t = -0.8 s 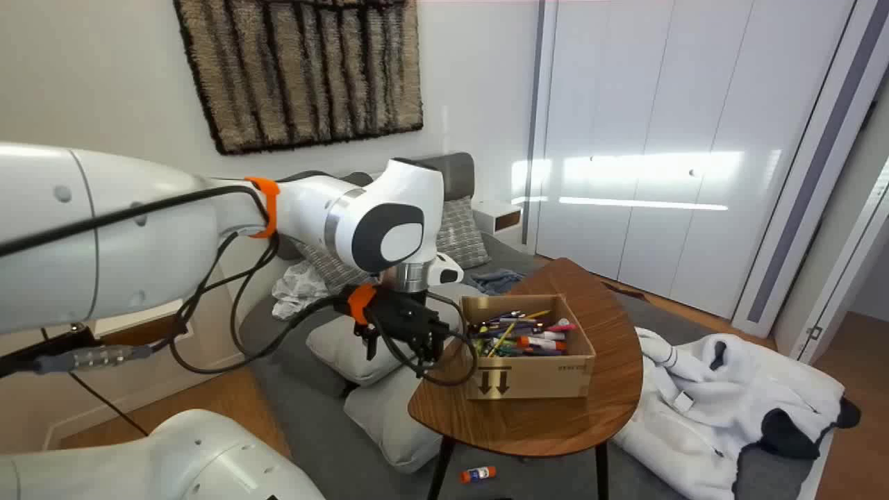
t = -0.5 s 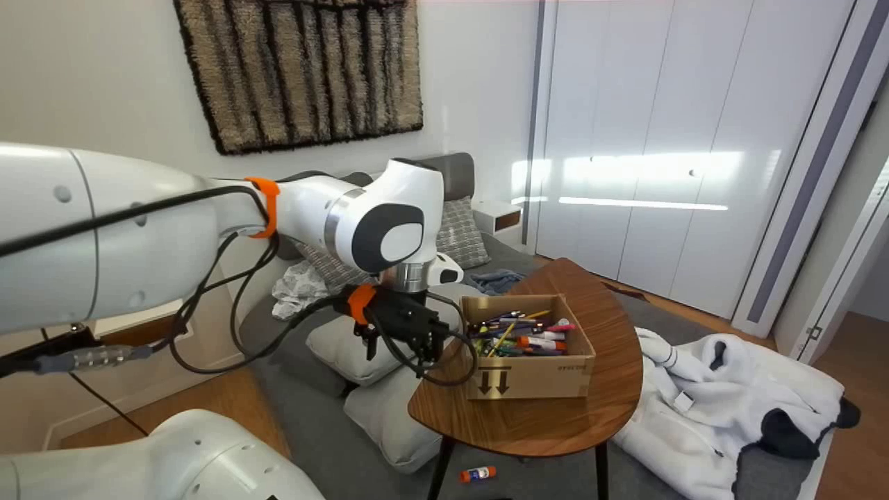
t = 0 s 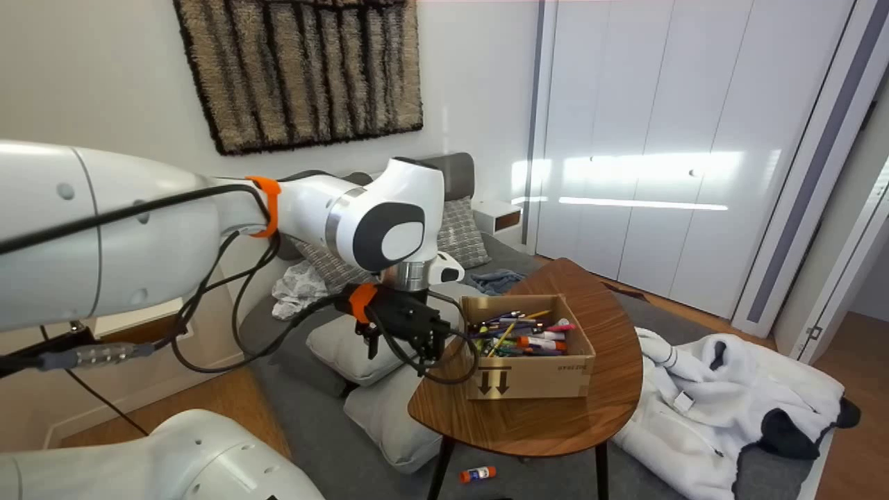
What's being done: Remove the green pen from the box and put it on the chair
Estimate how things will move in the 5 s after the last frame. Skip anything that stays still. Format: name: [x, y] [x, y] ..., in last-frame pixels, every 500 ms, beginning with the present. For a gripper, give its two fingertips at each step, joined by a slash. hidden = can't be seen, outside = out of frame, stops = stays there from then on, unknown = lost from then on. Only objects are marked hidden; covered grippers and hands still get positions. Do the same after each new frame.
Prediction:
gripper: [422, 373]/[377, 357] [445, 333]/[402, 321] [488, 319]/[450, 305] [526, 338]/[493, 319] [527, 354]/[499, 331] [525, 359]/[503, 336] [519, 358]/[510, 348] [520, 350]/[515, 345] [526, 331]/[521, 326] [522, 340]/[520, 338] [533, 351]/[516, 336]

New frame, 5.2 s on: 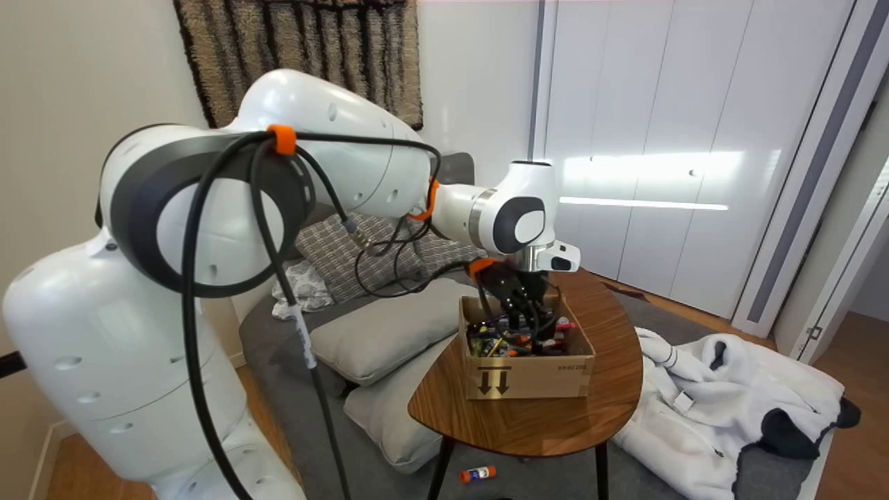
green pen: [535, 337] [535, 337] [542, 334] [562, 320] [571, 340] [564, 369] [552, 391] [541, 404] [533, 412] stops
gripper: [537, 352]/[516, 334] [530, 353]/[522, 346] [532, 350]/[529, 348] [545, 328]/[542, 325] [567, 348]/[563, 344] [551, 384]/[547, 380] [534, 400]/[531, 396] [527, 410]/[523, 404] [536, 422]/[519, 392] [561, 412]/[530, 369] [580, 375]/[542, 335]

